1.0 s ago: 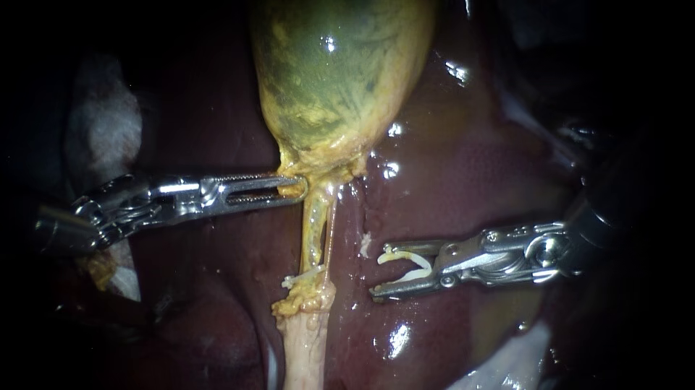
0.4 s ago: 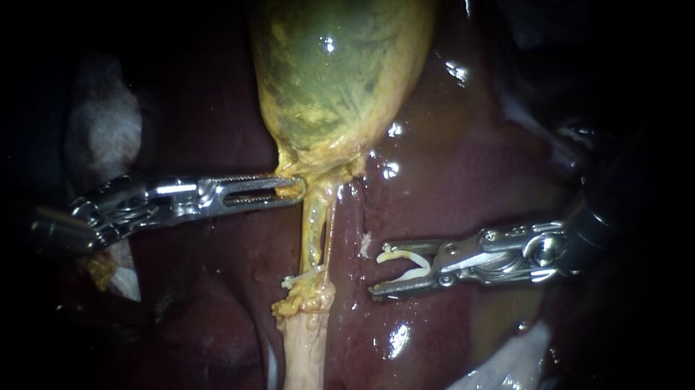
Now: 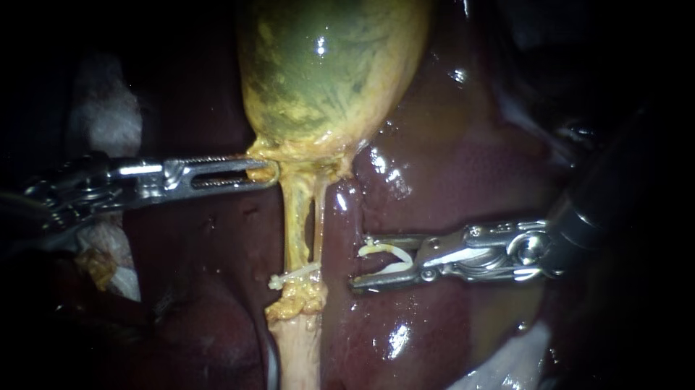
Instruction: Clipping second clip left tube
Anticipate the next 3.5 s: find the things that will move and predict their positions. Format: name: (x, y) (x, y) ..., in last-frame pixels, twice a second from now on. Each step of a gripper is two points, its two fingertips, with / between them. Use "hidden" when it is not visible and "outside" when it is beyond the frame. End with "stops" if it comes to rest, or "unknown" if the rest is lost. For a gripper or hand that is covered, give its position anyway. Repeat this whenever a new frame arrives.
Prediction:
white surgical clip: (386, 261) (344, 238) (316, 242) (307, 245) (298, 249) (292, 253) (289, 256) (285, 259)
left gripper: (276, 163)/(277, 179) (260, 157)/(261, 173) (261, 159)/(262, 174) stops
right gripper: (363, 241)/(350, 285) (326, 222)/(305, 257) (301, 225)/(278, 260) (291, 231)/(271, 264) (281, 236)/(265, 268) (273, 242)/(260, 269) (268, 249)/(259, 269) (263, 256)/(258, 268)

